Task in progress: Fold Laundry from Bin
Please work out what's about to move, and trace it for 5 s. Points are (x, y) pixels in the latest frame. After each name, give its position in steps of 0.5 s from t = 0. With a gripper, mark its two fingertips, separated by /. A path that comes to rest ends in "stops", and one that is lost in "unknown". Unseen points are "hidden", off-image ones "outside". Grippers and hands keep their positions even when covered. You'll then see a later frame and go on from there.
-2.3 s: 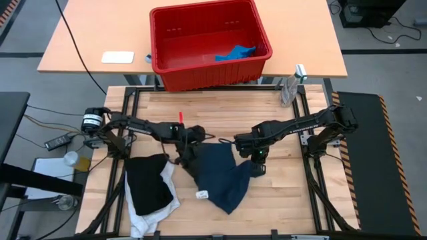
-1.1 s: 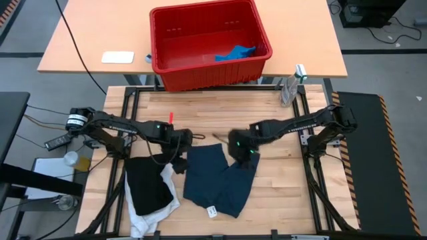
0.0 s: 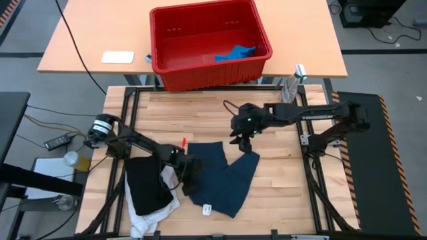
navy blue shorts: (220, 179) (230, 169) (238, 162) (238, 162) (238, 161) (238, 161) (237, 159) (232, 151) (230, 146) stops
robot's left gripper: (192, 188)/(194, 192) (208, 156)/(210, 162) (194, 162)/(195, 168) (204, 178)/(204, 184) (201, 158)/(204, 163) (199, 148)/(201, 153) (212, 159)/(214, 163) (204, 140)/(204, 144) (207, 156)/(206, 161) (208, 171)/(205, 181) (207, 171)/(205, 179)
robot's right gripper: (230, 144)/(230, 137) (235, 143)/(236, 137) (236, 144)/(237, 138) (231, 143)/(232, 137) (232, 142)/(234, 136) (232, 143)/(235, 139) (232, 136)/(235, 132) (238, 140)/(241, 137) (249, 165)/(252, 161) (248, 167)/(251, 163) (246, 172)/(248, 168)

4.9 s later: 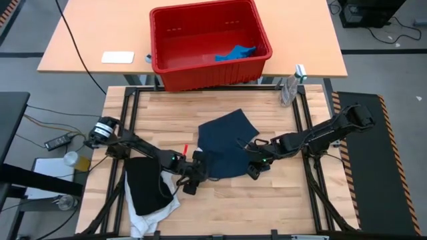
navy blue shorts: (230, 146) (226, 149) (223, 148) (223, 147) (222, 146) (222, 146) (222, 146) (225, 157) (237, 178) (231, 125) (227, 128)
robot's left gripper: (208, 170)/(205, 179) (201, 175)/(201, 176) (195, 165)/(195, 165) (193, 158)/(193, 158) (192, 156)/(192, 156) (192, 155)/(192, 155) (192, 155)/(192, 155) (193, 161)/(193, 161) (195, 175)/(195, 175) (200, 121)/(200, 121) (198, 118)/(198, 118)
robot's right gripper: (246, 171)/(248, 167) (247, 176)/(248, 171) (250, 176)/(250, 170) (248, 181)/(248, 170) (247, 182)/(247, 174) (246, 182)/(246, 173) (246, 181)/(246, 174) (256, 185)/(256, 183) (277, 179)/(276, 178) (276, 123)/(276, 123) (260, 127)/(260, 127)

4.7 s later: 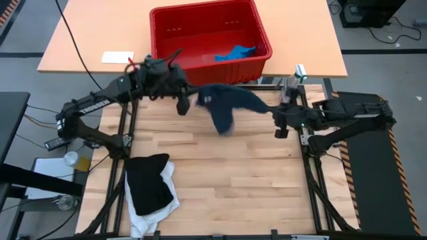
navy blue shorts: (229, 104) (226, 144) (225, 157) (225, 152) (224, 147) (225, 142) (225, 139) (225, 137) (226, 134) (227, 136) (228, 141)
robot's left gripper: (201, 90)/(201, 90) (194, 148)/(194, 148) (189, 168)/(189, 168) (193, 149)/(193, 149) (191, 141)/(191, 141) (192, 139)/(192, 140) (192, 139)/(192, 139) (193, 134)/(193, 134) (197, 122)/(198, 123) (201, 119)/(201, 120) (209, 116)/(210, 121)
robot's right gripper: (270, 109)/(270, 108) (260, 150)/(260, 150) (256, 163)/(256, 162) (246, 145)/(246, 145) (241, 137)/(241, 136) (242, 133)/(242, 132) (244, 126)/(246, 123) (239, 130)/(242, 123) (241, 145)/(243, 138) (245, 153)/(247, 147) (244, 160)/(245, 154)

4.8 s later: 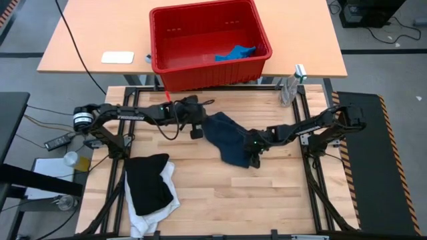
navy blue shorts: (228, 139) (229, 143) (236, 153) (241, 159) (241, 159) (239, 156) stops
robot's left gripper: (208, 116)/(208, 117) (203, 107)/(207, 117) (201, 135)/(202, 143) (210, 145)/(211, 152) (213, 149)/(214, 155) (205, 143)/(206, 150) (205, 128)/(207, 134) (200, 121)/(203, 126) (210, 124)/(212, 129) (219, 129)/(220, 133) (212, 139)/(212, 143)
robot's right gripper: (246, 160)/(247, 154) (244, 160)/(245, 154) (256, 177)/(255, 171) (235, 137)/(238, 134) (225, 137)/(229, 134) (221, 135)/(221, 134) (224, 139)/(224, 139) (219, 136)/(219, 133) (225, 129)/(225, 120) (234, 155)/(234, 147) (241, 159)/(242, 153)

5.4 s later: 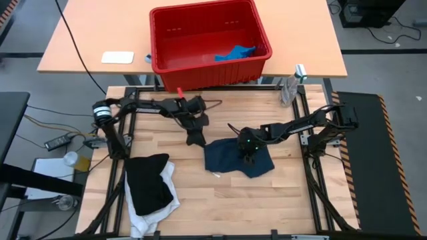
robot's left gripper: (206, 144)/(205, 148) (208, 144)/(209, 150) (208, 151)/(209, 158) (209, 155)/(209, 155) (211, 141)/(211, 141) (206, 133)/(206, 134) (214, 130)/(214, 133) (212, 123)/(213, 130) (219, 140)/(219, 146) (213, 135)/(213, 141) (213, 137)/(213, 142)
robot's right gripper: (241, 159)/(242, 153) (239, 158)/(240, 152) (239, 157)/(240, 151) (239, 157)/(240, 151) (240, 157)/(241, 152) (240, 158)/(241, 152) (240, 158)/(241, 153) (239, 158)/(240, 153) (239, 158)/(240, 152) (240, 159)/(241, 153) (251, 153)/(253, 148)

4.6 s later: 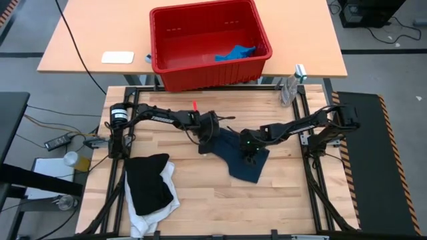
navy blue shorts: (239, 154) (238, 153) (238, 152) (237, 152) (236, 151) (233, 156) (231, 160) (228, 165) stops
robot's left gripper: (213, 136)/(213, 142) (213, 137)/(213, 143) (213, 137)/(213, 143) (212, 135)/(212, 141) (212, 135)/(212, 141) (208, 148)/(208, 154) (203, 133)/(204, 139) (207, 148)/(208, 152) (201, 151)/(203, 157) (199, 145)/(201, 150) (195, 143)/(197, 148)
robot's right gripper: (243, 159)/(244, 154) (250, 151)/(251, 145) (240, 147)/(243, 142) (251, 145)/(253, 140) (250, 142)/(253, 137) (255, 143)/(258, 139) (251, 169)/(253, 165) (236, 145)/(237, 141) (221, 135)/(226, 127) (218, 132)/(224, 125) (221, 133)/(222, 132)

